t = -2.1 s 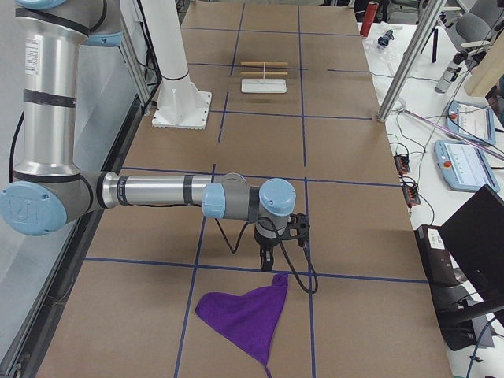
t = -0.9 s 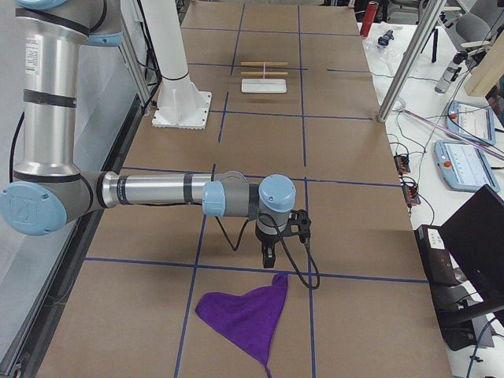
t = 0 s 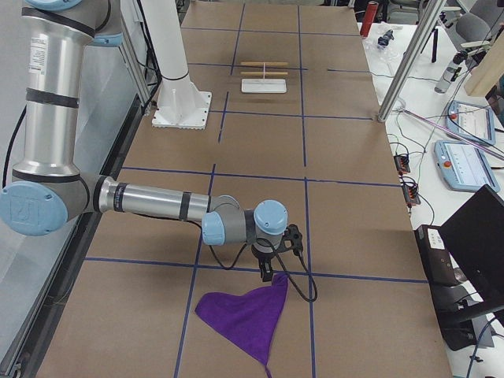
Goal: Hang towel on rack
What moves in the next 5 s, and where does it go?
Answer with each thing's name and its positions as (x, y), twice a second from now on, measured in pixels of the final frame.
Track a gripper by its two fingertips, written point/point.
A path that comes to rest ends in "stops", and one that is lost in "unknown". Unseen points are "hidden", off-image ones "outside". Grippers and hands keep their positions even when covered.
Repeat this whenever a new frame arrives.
purple towel: (248, 317) (248, 317) (248, 317) (249, 314) (255, 302) (260, 289) (280, 237) (285, 191) (287, 138) (288, 94) (282, 86)
robot's left gripper: outside outside outside outside outside outside outside outside (298, 11)/(300, 11) (297, 31)/(302, 30) (290, 51)/(296, 50)
robot's right gripper: (259, 249)/(264, 275) (259, 267)/(266, 293) (259, 277)/(265, 300) (253, 282)/(258, 304) (254, 290)/(255, 296) (268, 267)/(269, 267) (283, 203)/(283, 203) (295, 137)/(295, 137) (298, 86)/(297, 86) (290, 70)/(290, 70) (284, 64)/(284, 65)

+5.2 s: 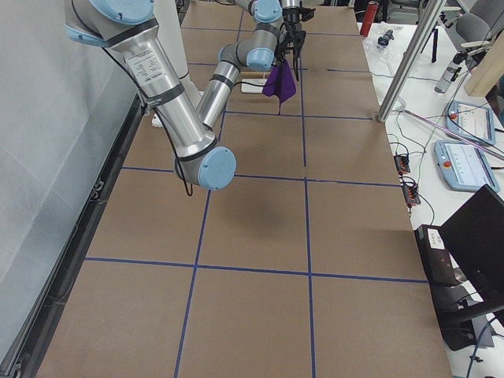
purple towel: (280, 82) (281, 76) (282, 69) (282, 68) (280, 67) (279, 67) (276, 69) (273, 71) (270, 73) stops
robot's left gripper: (288, 55)/(296, 52) (282, 58)/(292, 53) (280, 60)/(291, 54) (281, 61)/(291, 56) (286, 60)/(286, 60) (285, 59)/(286, 59) (285, 58)/(285, 58) (280, 56)/(280, 56) (272, 54)/(272, 54) stops
robot's right gripper: (283, 62)/(283, 62) (285, 53)/(284, 53) (285, 47)/(285, 47) (285, 42)/(285, 42) (283, 42)/(283, 42) (282, 45)/(281, 49) (281, 47)/(275, 64) (284, 61)/(277, 81) (287, 73)/(279, 93) stops

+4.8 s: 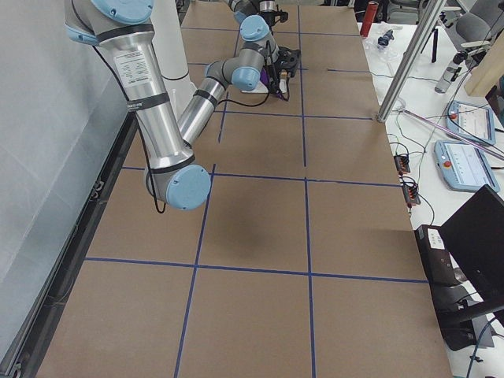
robot's left gripper: (268, 54)/(268, 54) (271, 52)/(271, 52) (272, 54)/(272, 54) (271, 54)/(274, 54) (278, 46)/(280, 46) (290, 26)/(287, 30) outside/(293, 5) outside outside stops
robot's right gripper: (287, 72)/(280, 92) (288, 71)/(280, 92) (288, 71)/(281, 92) (288, 72)/(281, 93) (292, 90)/(284, 111) (285, 153)/(281, 174) (271, 229)/(273, 256) (259, 246)/(262, 275) (266, 235)/(270, 262) stops

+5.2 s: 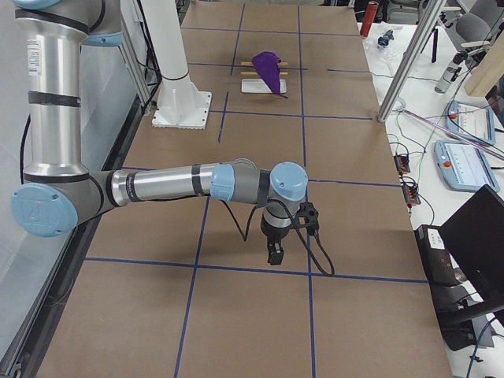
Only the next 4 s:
robot's right gripper: (267, 233)/(271, 260) (271, 227)/(277, 253) (276, 223)/(283, 248) (275, 224)/(281, 250) (272, 224)/(277, 250) (273, 224)/(276, 250) (274, 223)/(278, 248) stops

